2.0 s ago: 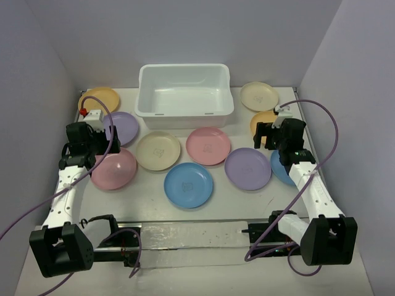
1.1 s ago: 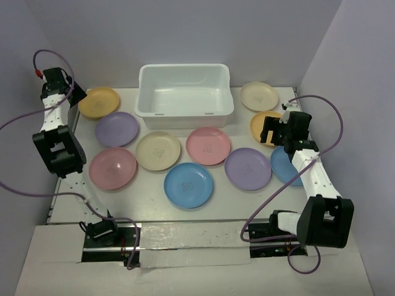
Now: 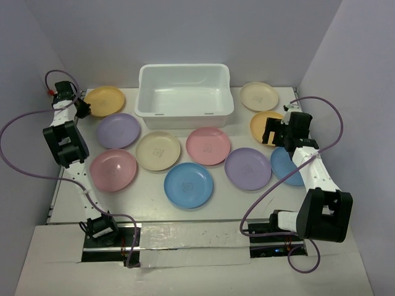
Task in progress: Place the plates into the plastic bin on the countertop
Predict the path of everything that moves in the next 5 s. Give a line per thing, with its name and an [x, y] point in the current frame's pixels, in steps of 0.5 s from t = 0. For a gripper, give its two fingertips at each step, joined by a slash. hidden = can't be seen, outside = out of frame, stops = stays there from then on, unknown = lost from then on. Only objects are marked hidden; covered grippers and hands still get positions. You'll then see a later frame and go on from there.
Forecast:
orange plate: [104, 101] [95, 89] [140, 65] [174, 78] [185, 99] [182, 103] stops
orange plate: [271, 128] [271, 128] [271, 128] [271, 128] [271, 128] [271, 128] [271, 128] [268, 128] [287, 101] [236, 51] [199, 70]
robot's left gripper: [89, 113]/[89, 113] [83, 106]/[83, 106] [89, 52]/[89, 52] [155, 79]/[155, 79] [162, 94]/[169, 93] [147, 64]/[168, 63] [128, 55]/[152, 55] [122, 85]/[144, 84] [100, 97]/[121, 92] [97, 102]/[118, 97] [98, 111]/[118, 105]
robot's right gripper: [264, 137]/[284, 139] [265, 134]/[285, 137] [276, 128]/[297, 132] [284, 128]/[305, 133] [286, 130]/[306, 135] [287, 124]/[305, 127] [286, 130]/[298, 132] [287, 130]/[287, 130] [304, 111]/[304, 111] [273, 46]/[273, 46] [216, 74]/[216, 74]

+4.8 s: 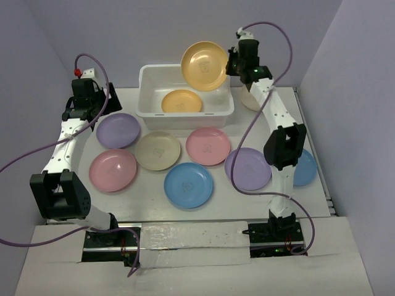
orange plate: [206, 66] [190, 77] [183, 89] [182, 101] stops
purple plate: [118, 131] [118, 131] [118, 131] [118, 131] [107, 114] [94, 93] [81, 72] [113, 73] [142, 85] [171, 98] [181, 102]
robot's left gripper: [99, 109]/[119, 104] [99, 116]/[119, 110] [102, 124]/[121, 118] [80, 139]/[96, 127] [95, 143]/[103, 137] [96, 141]/[96, 141] [58, 93]/[58, 93] [134, 62]/[134, 62] [164, 92]/[164, 92] [157, 89]/[172, 86] [149, 59]/[168, 60]
robot's right gripper: [228, 67]/[228, 67] [206, 82]/[206, 82] [199, 89]/[205, 90] [188, 80]/[205, 81] [237, 57]/[258, 60] [278, 109]/[297, 116] [294, 121]/[313, 132] [304, 130]/[325, 140] [306, 147]/[328, 155] [301, 159]/[322, 167] [278, 158]/[294, 160]

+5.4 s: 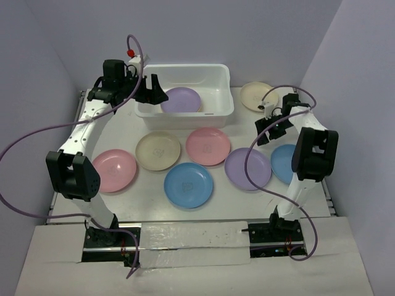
purple plate: [248, 169] [248, 169] [249, 165] [236, 112] [206, 81] [187, 83] [183, 99] [180, 102] stops
cream plate: [158, 151] [158, 151] [158, 151] [158, 151] [158, 151] [158, 151] [158, 151] [157, 151] [156, 149] [157, 146] [159, 126]
robot's left gripper: [153, 94]/[168, 97] [142, 95]/[156, 96] [129, 104]/[144, 103] [124, 116]/[140, 116] [111, 116]/[129, 113] [107, 128]/[125, 123] [123, 147]/[135, 140] [132, 145]/[141, 141] [139, 144]/[141, 144] [140, 144]/[140, 144] [135, 136]/[135, 136]
robot's right gripper: [258, 145]/[269, 139] [252, 155]/[257, 151] [257, 153]/[258, 153] [257, 98]/[257, 98] [216, 67]/[217, 67] [205, 81]/[206, 81] [194, 82]/[209, 86] [201, 58]/[220, 62] [222, 59]/[240, 64] [232, 64]/[251, 69] [261, 66]/[278, 76]

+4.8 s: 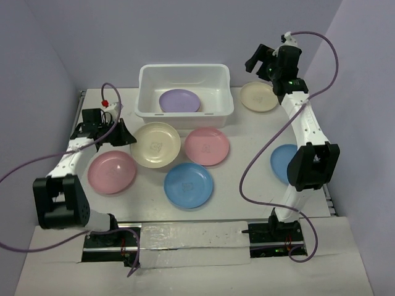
cream plate: [156, 145] [164, 104] [167, 76] [175, 96] [179, 97] stops
cream plate: [259, 97] [259, 97] [259, 97] [259, 97] [259, 97] [258, 97] [258, 97] [260, 93] [264, 70] [227, 51] [180, 90]
robot's left gripper: [136, 140]/[136, 140] [141, 97]/[141, 97] [147, 78]/[147, 78] [148, 86]/[163, 83] [132, 52]/[153, 48] [128, 66]/[149, 63] [119, 69]/[141, 66] [112, 71]/[134, 67] [92, 88]/[113, 81] [110, 122]/[129, 118] [130, 143]/[147, 149]
robot's right gripper: [247, 63]/[265, 71] [268, 75]/[285, 86] [275, 82]/[292, 92] [275, 90]/[292, 100] [272, 98]/[283, 107] [270, 103]/[276, 109] [271, 105]/[275, 108] [274, 109]/[274, 109] [298, 76]/[298, 76] [241, 55]/[241, 55] [202, 88]/[202, 88]

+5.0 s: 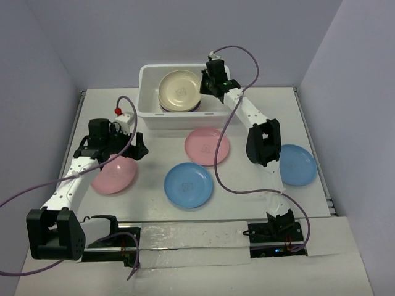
blue plate: [188, 185] [188, 185] [188, 185] [188, 185] [189, 191] [190, 157] [179, 118] [167, 87] [166, 76] [173, 86] [177, 95]
blue plate: [294, 165] [294, 165] [294, 165] [294, 165] [294, 165] [294, 165] [294, 165] [289, 161] [282, 155] [276, 130] [251, 99]
robot's left gripper: [131, 144]/[148, 151] [144, 153]/[159, 161] [159, 166]/[171, 174] [169, 176]/[173, 179] [174, 177]/[174, 177] [174, 144]/[174, 144] [157, 104]/[157, 104] [145, 89]/[145, 89] [138, 62]/[138, 62] [156, 84]/[156, 84] [153, 85]/[169, 81]
robot's right gripper: [202, 89]/[202, 89] [190, 80]/[206, 82] [212, 58]/[233, 59] [269, 110]/[291, 111] [303, 156]/[325, 165] [319, 172]/[332, 184] [307, 177]/[316, 187] [302, 178]/[304, 180] [299, 169]/[299, 169] [294, 143]/[294, 143] [274, 85]/[274, 85]

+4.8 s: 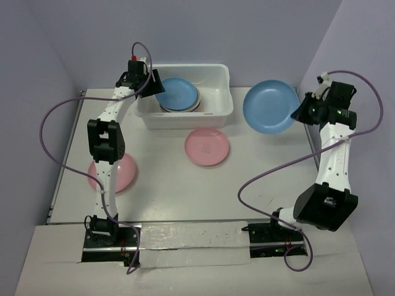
blue plate: [272, 107] [227, 91] [188, 82] [184, 91] [183, 93] stops
pink plate: [112, 172] [112, 172] [112, 172] [112, 172] [112, 172] [112, 172] [111, 153] [132, 101] [171, 69] [182, 87] [182, 91]
robot's left gripper: [152, 93]/[164, 90] [141, 51]/[159, 47] [93, 88]/[115, 83] [78, 132]/[98, 124] [75, 160]/[92, 155] [88, 165]/[98, 164] [98, 161]/[98, 161] [100, 97]/[100, 97] [155, 61]/[155, 61] [160, 90]/[162, 89] [148, 79]/[166, 74]
robot's right gripper: [292, 115]/[292, 115] [248, 73]/[248, 73] [208, 87]/[208, 87] [195, 86]/[206, 89] [194, 78]/[211, 79] [233, 106]/[251, 105] [243, 136]/[262, 140] [241, 144]/[258, 150] [240, 145]/[256, 152] [238, 143]/[254, 150] [225, 142]/[240, 147]

